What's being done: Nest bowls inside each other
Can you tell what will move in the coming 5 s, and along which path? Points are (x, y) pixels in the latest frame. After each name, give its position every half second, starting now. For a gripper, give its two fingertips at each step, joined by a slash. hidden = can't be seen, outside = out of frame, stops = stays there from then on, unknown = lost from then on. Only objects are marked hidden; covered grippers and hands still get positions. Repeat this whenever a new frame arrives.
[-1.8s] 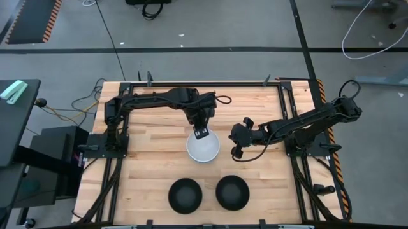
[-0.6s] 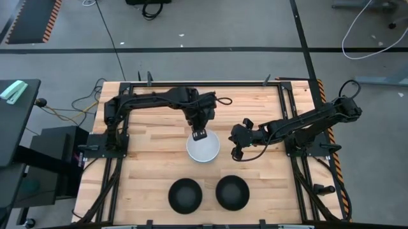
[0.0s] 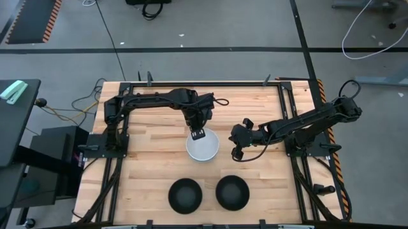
robot's left gripper: (199, 132)/(199, 132) (204, 129)/(205, 130) (189, 142)/(189, 143) (179, 155)/(179, 156) (170, 165)/(170, 165) (163, 171)/(163, 171) (166, 181)/(167, 183) (168, 187)/(169, 190) (170, 189)/(171, 193) stops
robot's right gripper: (229, 139)/(229, 138) (229, 139)/(229, 138) (230, 148)/(230, 148) (230, 157)/(230, 156) (238, 161)/(238, 160) (244, 174)/(244, 173) (248, 182)/(249, 181) (250, 186)/(251, 183) (248, 185)/(250, 182) (245, 187)/(246, 184) (241, 185)/(243, 181)

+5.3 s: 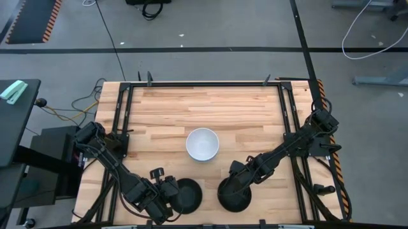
white bowl: (203, 144) (203, 144) (203, 144) (203, 144) (205, 145) (208, 146) (210, 148) (209, 149) (208, 151) stops
light blue bowl: (203, 146) (203, 146) (203, 146) (203, 146) (205, 147) (208, 147) (210, 149) (209, 151) (208, 153) stops
black bowl: (235, 195) (225, 180) (216, 166) (207, 151) (209, 149) (210, 146) (211, 146) (209, 148) (208, 149) stops
robot's right gripper: (240, 181)/(241, 180) (236, 174)/(236, 174) (224, 164)/(224, 164) (211, 137)/(212, 137) (211, 123)/(211, 123) (214, 130)/(215, 130) (217, 133)/(217, 133) (215, 136)/(215, 136) (213, 138)/(213, 138) (213, 139)/(214, 137) (211, 137)/(212, 135)

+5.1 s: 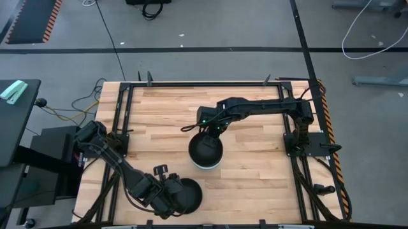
robot's left gripper: (173, 188)/(174, 190) (174, 187)/(174, 189) (174, 186)/(174, 189) (174, 186)/(174, 189) (174, 186)/(174, 189) (174, 186)/(174, 189) (174, 186)/(174, 189) (174, 186)/(174, 189) (174, 186)/(174, 188) (177, 183)/(177, 186) (178, 180)/(179, 185)
robot's right gripper: (210, 136)/(211, 134) (211, 135)/(212, 133) (210, 141)/(212, 139) (209, 140)/(211, 137) (210, 139)/(211, 135) (211, 136)/(212, 132) (213, 140)/(213, 140) (215, 139)/(215, 139) (214, 140)/(214, 140) (220, 138)/(220, 137) (227, 140)/(227, 139)

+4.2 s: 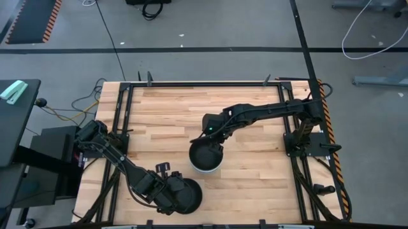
black bowl: (186, 196) (186, 196) (186, 196) (186, 197) (185, 196) (185, 194) (184, 191) (184, 188) (201, 157) (205, 148) (207, 145)
robot's left gripper: (175, 186)/(175, 188) (178, 181)/(179, 185) (180, 178)/(181, 184) (182, 178)/(183, 184) (182, 177)/(184, 182) (181, 183)/(181, 183) (178, 182)/(178, 182) (182, 170)/(182, 170) (197, 141)/(197, 141) (200, 134)/(200, 134) (200, 135)/(201, 135)
robot's right gripper: (214, 140)/(214, 140) (222, 139)/(223, 137) (228, 140)/(228, 139) (228, 141)/(229, 140) (228, 141)/(229, 140) (228, 141)/(229, 140) (228, 141)/(229, 140) (228, 138)/(228, 137) stops

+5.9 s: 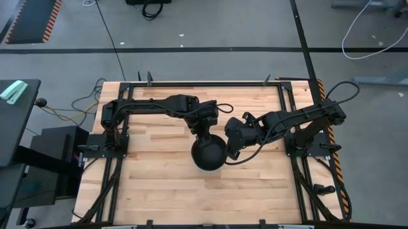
robot's left gripper: (206, 139)/(207, 141) (204, 137)/(205, 140) (204, 135)/(205, 138) (203, 132)/(205, 135) (202, 131)/(204, 135) (200, 135)/(203, 140) (200, 128)/(203, 132) (197, 128)/(198, 129) (198, 138)/(198, 138) (201, 142)/(201, 142) (200, 141)/(200, 141)

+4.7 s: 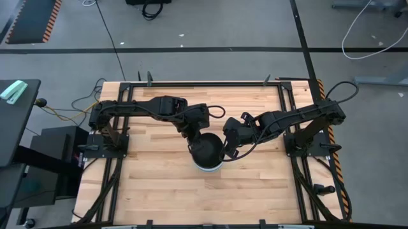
robot's left gripper: (200, 142)/(200, 142) (198, 140)/(198, 140) (198, 140)/(198, 140) (197, 144)/(197, 144) (193, 148)/(193, 148) (195, 149)/(195, 149) (190, 150)/(190, 150) (199, 148)/(199, 148) (200, 132)/(200, 133) stops
robot's right gripper: (228, 136)/(228, 136) (228, 136)/(228, 136) (228, 137)/(229, 136) (228, 137)/(229, 136) (229, 139)/(229, 139) (229, 140)/(229, 140) (229, 140)/(229, 140) (228, 139)/(228, 139) (217, 149)/(217, 149) stops

